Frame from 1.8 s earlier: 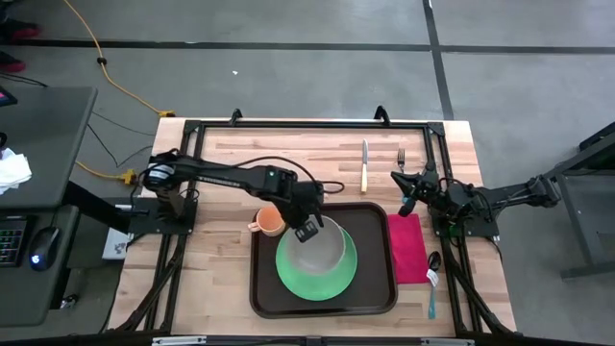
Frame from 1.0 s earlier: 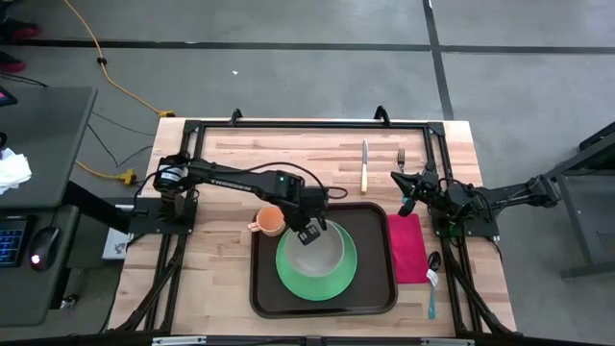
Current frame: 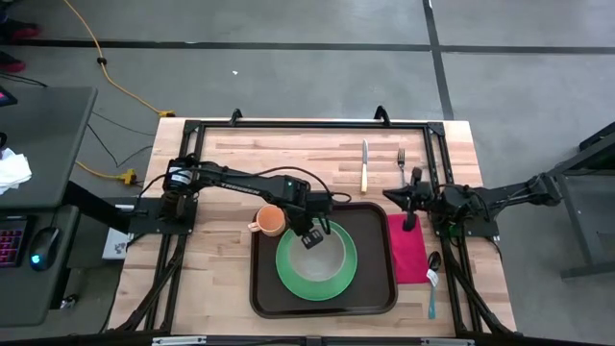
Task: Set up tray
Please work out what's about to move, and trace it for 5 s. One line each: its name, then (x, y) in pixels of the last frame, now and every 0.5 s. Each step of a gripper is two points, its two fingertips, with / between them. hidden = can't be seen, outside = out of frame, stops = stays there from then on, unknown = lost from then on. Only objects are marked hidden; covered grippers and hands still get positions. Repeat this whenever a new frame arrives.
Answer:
robot's left gripper: (305, 233)/(306, 233) (305, 233)/(305, 233) (309, 234)/(309, 234) (312, 234)/(312, 234) (305, 235)/(305, 236) (304, 235)/(306, 238) (305, 236)/(306, 238) (304, 237)/(306, 239) (304, 234)/(305, 236) (305, 228)/(306, 230) (298, 204)/(300, 207)

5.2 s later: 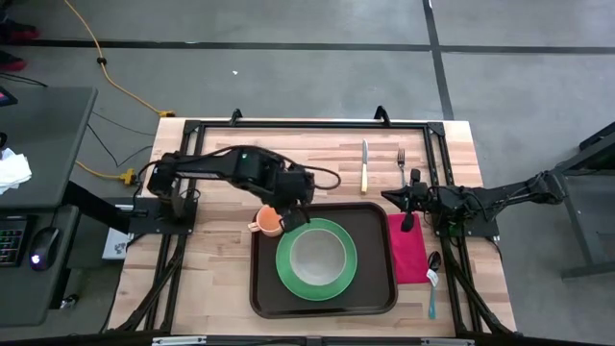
robot's left gripper: (290, 199)/(292, 203) (292, 195)/(293, 199) (286, 188)/(287, 191) (277, 195)/(278, 199) (265, 200)/(266, 203) (257, 212)/(258, 215) (251, 221)/(252, 224) (243, 224)/(244, 227) (242, 222)/(242, 226) (242, 218)/(242, 221) (243, 206)/(244, 209)
robot's right gripper: (381, 194)/(381, 194) (381, 194)/(381, 194) (381, 194)/(381, 194) (380, 196)/(380, 196) (378, 200)/(378, 200) (377, 208)/(377, 208) (380, 228)/(380, 228) (381, 231)/(381, 231) (382, 225)/(382, 225) (395, 214)/(395, 214) (406, 221)/(406, 221)

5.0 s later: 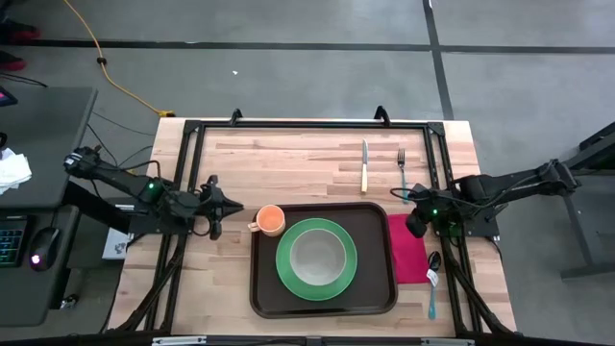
robot's right gripper: (406, 221)/(406, 221) (407, 227)/(407, 227) (409, 230)/(409, 230) (408, 233)/(411, 230) (413, 241)/(416, 237) (413, 241)/(417, 237) (414, 242)/(417, 238) (410, 240)/(414, 236) (415, 235)/(419, 231) (412, 230)/(418, 227) (408, 223)/(413, 220)

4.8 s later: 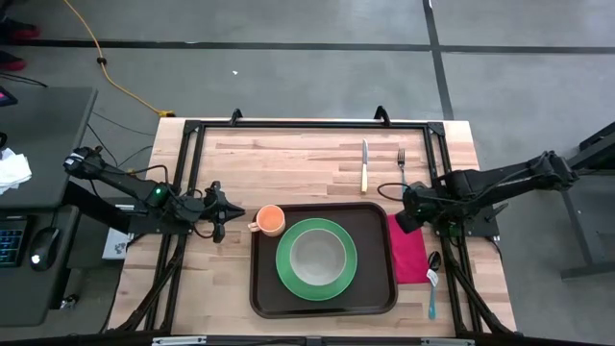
pink cloth napkin: (407, 248) (407, 248) (407, 248) (407, 248) (407, 248) (407, 248) (407, 248) (407, 245) (406, 243) (406, 242) (405, 235)
robot's right gripper: (409, 224)/(414, 221) (408, 223)/(414, 221) (410, 229)/(416, 225) (414, 232)/(420, 228) (414, 237)/(420, 234) (414, 236)/(421, 233) (416, 235)/(417, 234) (415, 232)/(415, 232) (411, 230)/(411, 230) (409, 229)/(409, 229) (408, 222)/(408, 222)

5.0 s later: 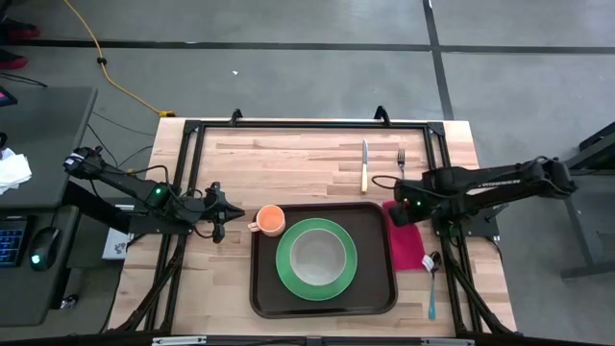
pink cloth napkin: (405, 235) (407, 220) (409, 204) (402, 207) (391, 222) (381, 235) (381, 243) (380, 251) (380, 257) stops
robot's right gripper: (408, 222)/(408, 222) (426, 213)/(426, 213) (423, 197)/(423, 197) (406, 200)/(406, 200) (394, 219)/(394, 219) (392, 242)/(392, 242) (389, 258)/(389, 258) (387, 262)/(387, 262) (392, 260)/(392, 260) (390, 261)/(390, 261) (389, 253)/(389, 253)

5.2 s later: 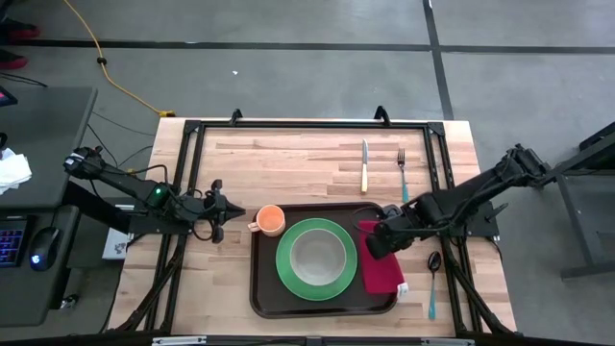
pink cloth napkin: (381, 257) (379, 258) (378, 260) (376, 259) (375, 254) (373, 254) (370, 256) stops
robot's right gripper: (387, 250)/(387, 250) (388, 247)/(388, 247) (385, 247)/(385, 247) (379, 248)/(379, 248) (380, 242)/(380, 242) (379, 241)/(379, 241) (378, 242)/(378, 242) stops

